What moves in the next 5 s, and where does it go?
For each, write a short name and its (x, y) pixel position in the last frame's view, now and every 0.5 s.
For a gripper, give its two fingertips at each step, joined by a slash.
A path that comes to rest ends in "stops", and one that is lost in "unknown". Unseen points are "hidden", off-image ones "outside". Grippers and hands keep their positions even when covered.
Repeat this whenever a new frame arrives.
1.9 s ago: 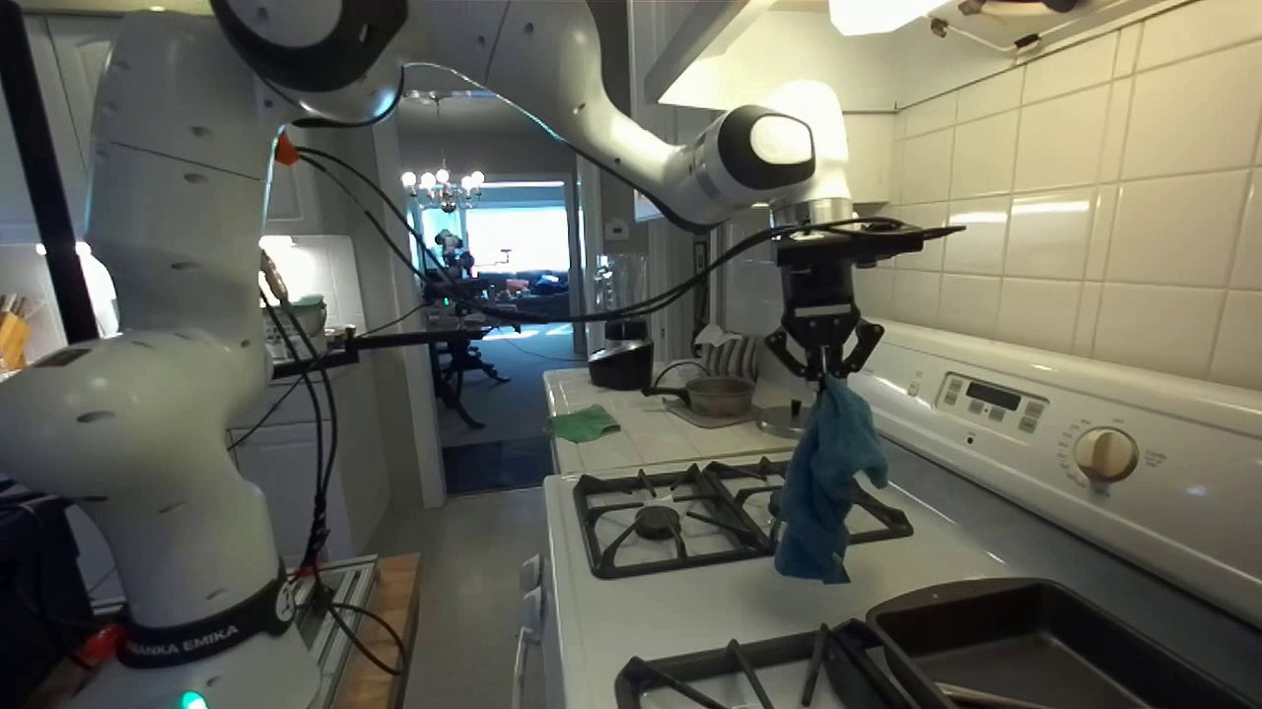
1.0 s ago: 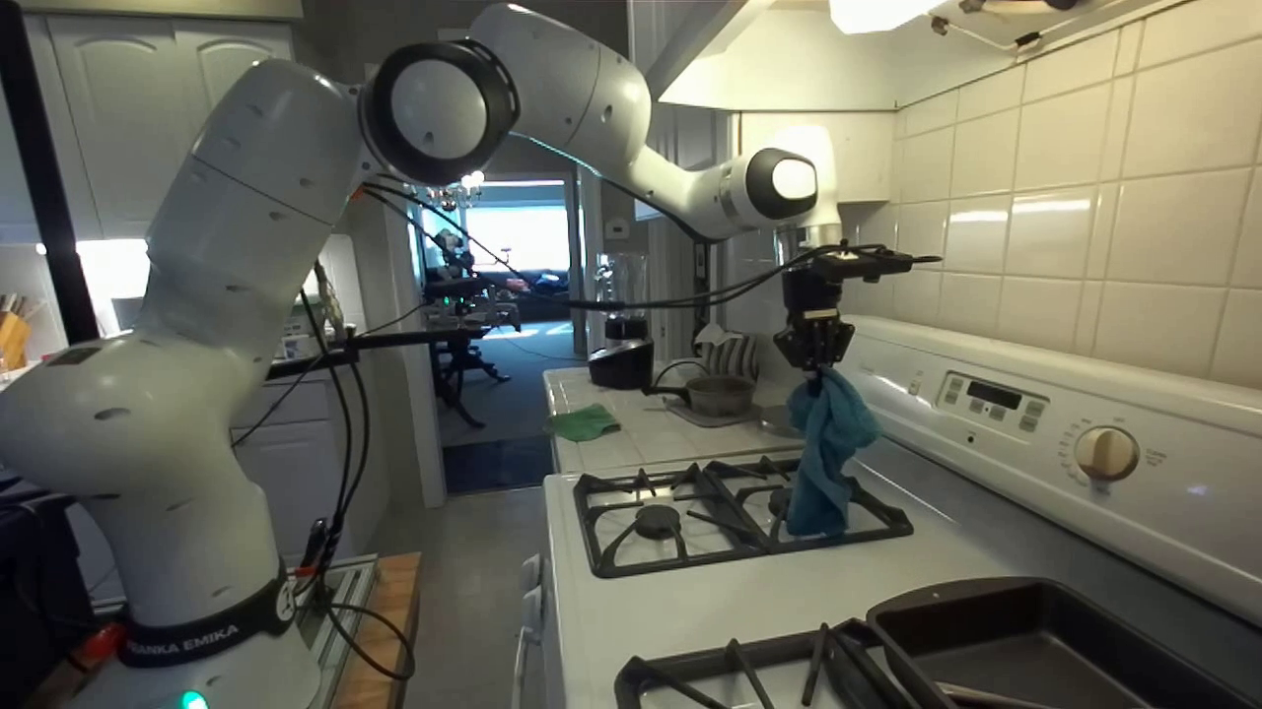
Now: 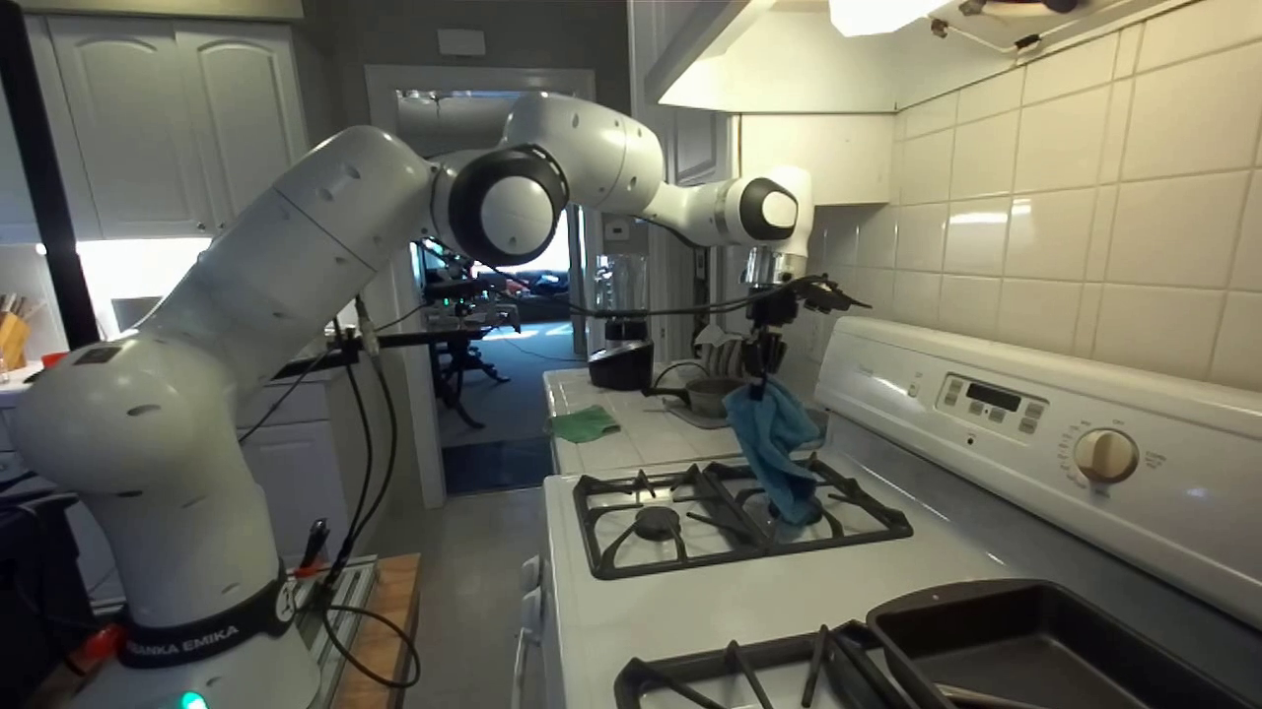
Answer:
blue cloth towel: (775, 447) (762, 442) (759, 441) (758, 442) (750, 443) (744, 441) (738, 437) (732, 436) (722, 441) (704, 441) (704, 440)
gripper: (761, 399)/(760, 399) (744, 400)/(742, 400) (745, 397)/(744, 397) (742, 400)/(741, 400) (733, 404)/(732, 404) (731, 404)/(730, 404) (722, 401)/(720, 401) (729, 402)/(726, 402) (708, 404)/(705, 404) (690, 404)/(687, 404) (694, 403)/(691, 403)

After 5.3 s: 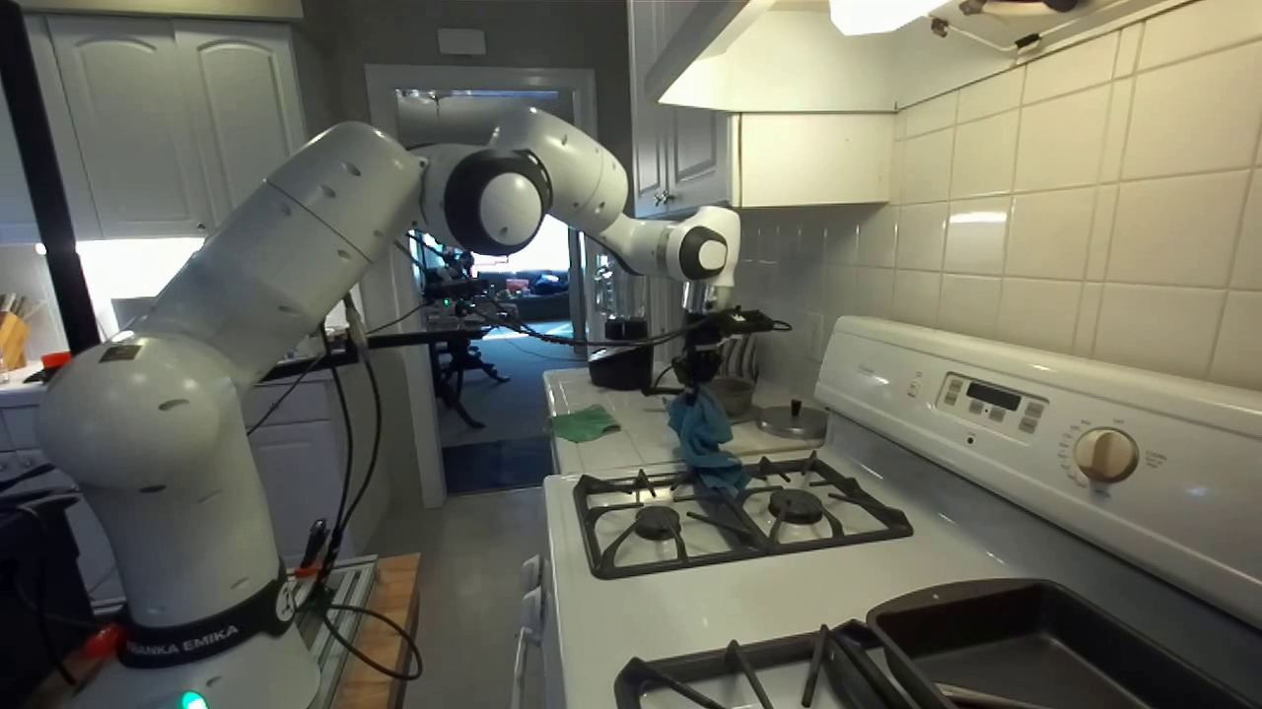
gripper: (695, 405)/(693, 405) (690, 404)/(688, 405) (685, 403)/(683, 404) (684, 403)/(683, 404) (686, 403)/(681, 404) (674, 407)/(658, 409) (660, 418)/(636, 411) (682, 428)/(658, 418) (703, 423)/(681, 420) stops

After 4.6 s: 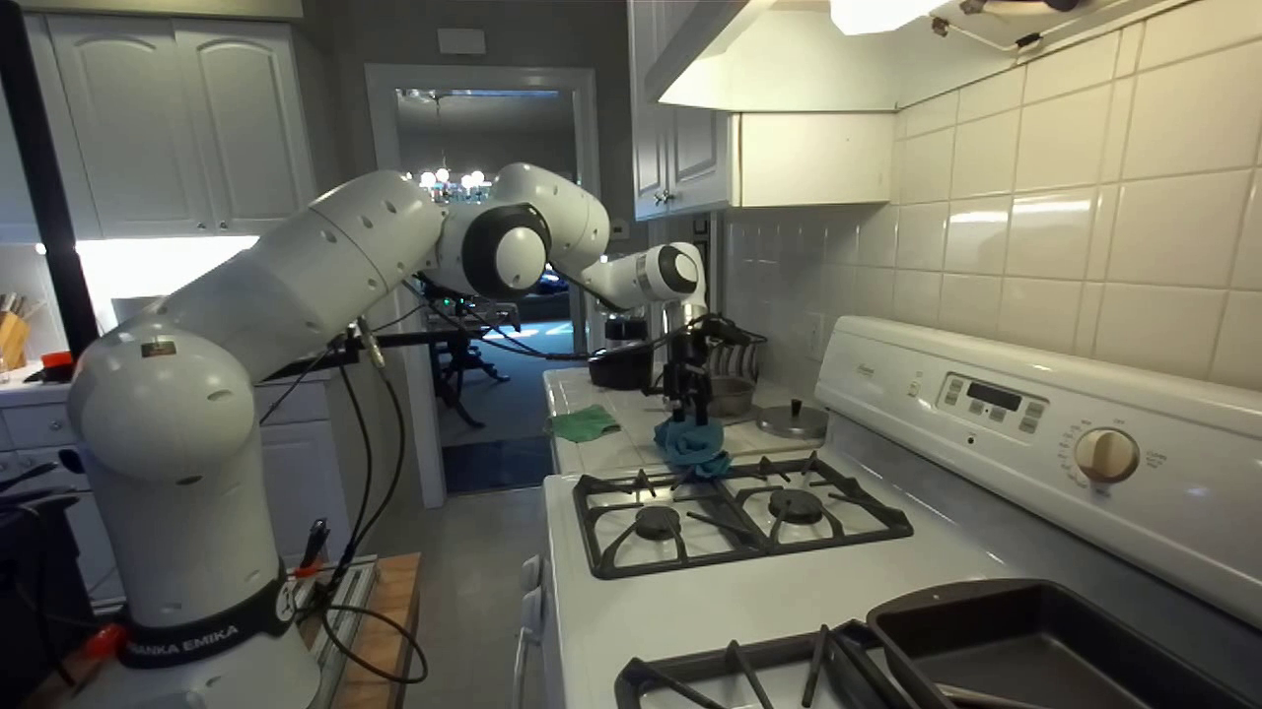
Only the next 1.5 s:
gripper: (704, 424)/(681, 422) (711, 422)/(694, 423) (710, 426)/(707, 432) (695, 434)/(696, 438)

